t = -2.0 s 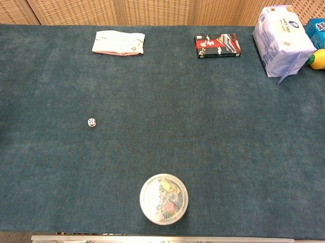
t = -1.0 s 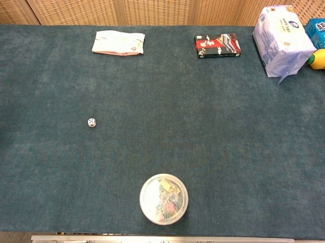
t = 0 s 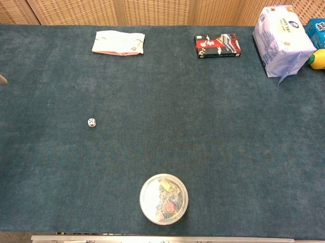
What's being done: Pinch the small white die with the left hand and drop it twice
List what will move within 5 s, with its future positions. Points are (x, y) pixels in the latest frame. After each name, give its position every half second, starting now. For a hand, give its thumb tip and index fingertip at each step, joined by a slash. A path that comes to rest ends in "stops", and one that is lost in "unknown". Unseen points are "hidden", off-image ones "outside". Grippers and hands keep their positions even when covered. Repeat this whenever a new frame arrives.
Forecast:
left robot hand: (0, 77)/(6, 83) (4, 93)/(31, 100) (22, 103)/(47, 113) (47, 109)/(70, 117) (65, 114)/(86, 122) (74, 118)/(93, 125) (77, 120)/(96, 127) (76, 121)/(94, 128) (75, 120)/(92, 128) (73, 117)/(91, 124) (74, 113)/(90, 121)

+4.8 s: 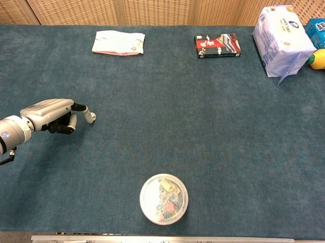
small white die: (92, 117) (92, 115) (93, 113) (94, 112) (94, 111) (94, 111) (94, 111) (95, 111) (98, 111) (101, 111) (104, 110)
left robot hand: (74, 114)/(90, 122) (74, 110)/(90, 118) (76, 108)/(92, 116) (77, 106)/(92, 114) (75, 105)/(90, 114) (69, 105)/(84, 113) (71, 104)/(86, 112) (74, 103)/(89, 112) (78, 103)/(93, 112) (83, 102)/(97, 111) (83, 97)/(98, 105)

